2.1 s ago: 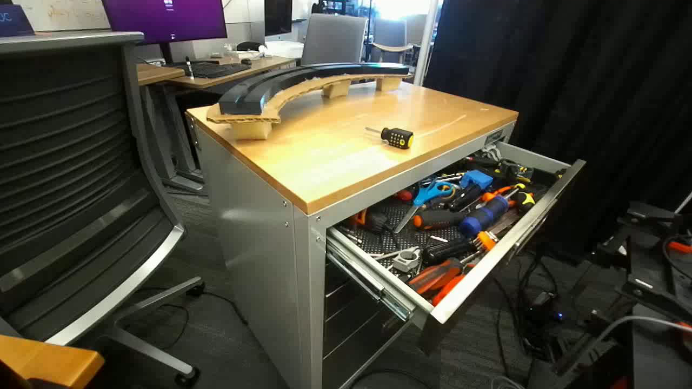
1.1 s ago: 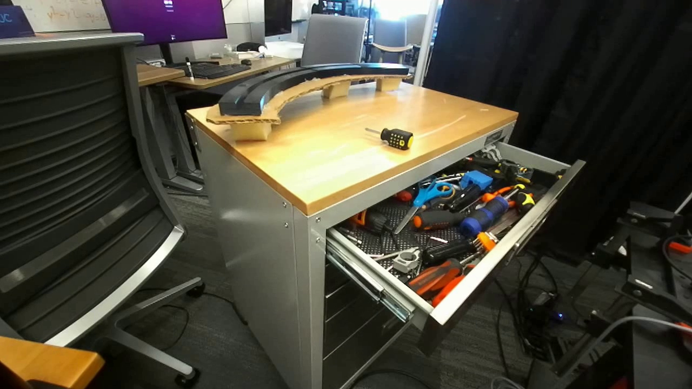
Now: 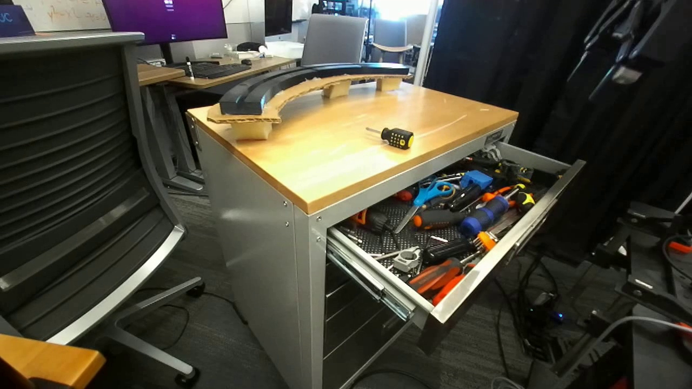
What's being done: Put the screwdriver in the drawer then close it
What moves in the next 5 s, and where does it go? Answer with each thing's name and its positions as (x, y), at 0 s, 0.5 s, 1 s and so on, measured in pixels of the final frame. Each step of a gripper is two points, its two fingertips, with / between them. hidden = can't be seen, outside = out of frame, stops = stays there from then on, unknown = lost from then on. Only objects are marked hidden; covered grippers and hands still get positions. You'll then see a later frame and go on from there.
stubby black and yellow screwdriver: (394, 137) (394, 137) (394, 137) (394, 137) (394, 137) (394, 137) (394, 137) (394, 137) (394, 138) (399, 142) (448, 182)
gripper: (574, 85)/(597, 104) (561, 93)/(577, 120) (519, 75)/(523, 109) (468, 79)/(459, 104) (445, 82)/(431, 110) (438, 87)/(425, 117) (418, 84)/(405, 117) (404, 107)/(390, 138) (396, 128)/(388, 145) (400, 137)/(396, 148) (454, 187)/(459, 200)

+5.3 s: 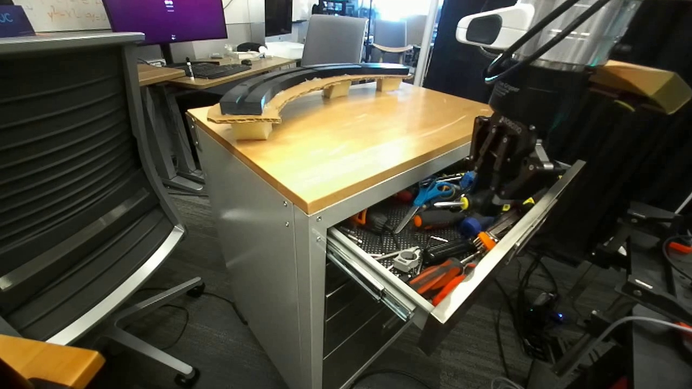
stubby black and yellow screwdriver: (475, 203) (465, 232) (460, 250) (460, 250) (460, 250) (460, 250) (444, 241) (420, 227) (397, 213) hidden hidden
black-fronted metal tool drawer: (458, 231) (458, 231) (458, 231) (458, 231) (458, 231) (458, 231) (448, 228) (431, 224) (417, 217) (404, 208) (399, 204)
gripper: (475, 198)/(486, 214) (467, 155)/(494, 191) (519, 162)/(563, 205) (602, 193)/(638, 220) (599, 221)/(600, 222) (564, 239)/(564, 239) (526, 241)/(526, 242) (487, 230)/(488, 230) (441, 221)/(441, 221) (409, 212)/(410, 213) (392, 204)/(394, 208)

